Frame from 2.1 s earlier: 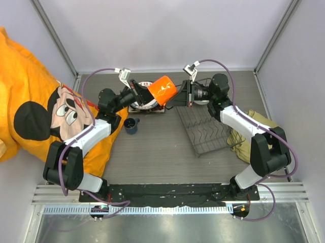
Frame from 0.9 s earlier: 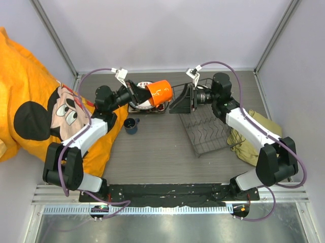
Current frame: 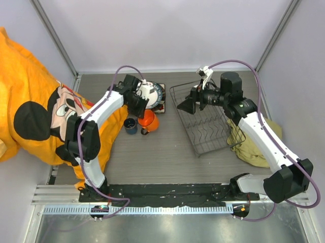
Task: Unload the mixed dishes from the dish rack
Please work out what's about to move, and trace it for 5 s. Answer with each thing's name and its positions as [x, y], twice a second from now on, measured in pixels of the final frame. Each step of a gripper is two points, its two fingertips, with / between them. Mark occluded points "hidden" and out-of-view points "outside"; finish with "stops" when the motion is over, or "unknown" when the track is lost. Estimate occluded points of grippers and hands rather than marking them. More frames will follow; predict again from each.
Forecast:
robot's left gripper: [142, 117]/[144, 117] [146, 116]/[147, 116] [145, 117]/[146, 118] [145, 118]/[146, 119] [146, 118]/[147, 119] [145, 118]/[149, 120] [142, 111]/[153, 119] [141, 99]/[153, 109] [141, 102]/[153, 112] stops
robot's right gripper: [178, 106]/[185, 99] [178, 106]/[186, 98] [180, 104]/[189, 96] [181, 103]/[191, 95] [185, 100]/[197, 92] [189, 99]/[202, 92] [192, 99]/[204, 91] [191, 99]/[201, 92] [193, 100]/[198, 95] [194, 100]/[196, 99] [195, 102]/[196, 102]

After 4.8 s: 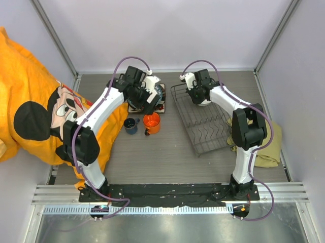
white bowl: [203, 97] [205, 96] [198, 88] hidden hidden hidden hidden hidden hidden hidden hidden
robot's left gripper: [140, 103]/[152, 113] [138, 100]/[150, 110] [131, 98]/[144, 107] [117, 95]/[132, 100] [114, 94]/[129, 98] [114, 94]/[129, 98] [115, 96]/[130, 100] [116, 97]/[131, 101] stops
robot's right gripper: [195, 102]/[195, 101] [195, 101]/[196, 100] [188, 93]/[188, 92] [170, 107]/[171, 106] [159, 140]/[159, 139] [155, 152]/[155, 152] [151, 156]/[151, 155] [149, 159]/[149, 159] [143, 157]/[143, 156] [140, 155]/[140, 154] [141, 158]/[140, 145]

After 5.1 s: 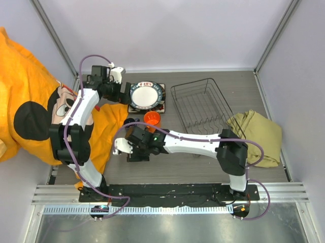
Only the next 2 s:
robot's left gripper: [117, 97]/[131, 101] [109, 91]/[126, 94] [105, 82]/[122, 84] [106, 79]/[124, 81] [107, 80]/[124, 82]
robot's right gripper: [140, 156]/[140, 142] [156, 108]/[167, 90] [199, 80]/[219, 75] [207, 81]/[227, 78] [207, 79]/[228, 77]

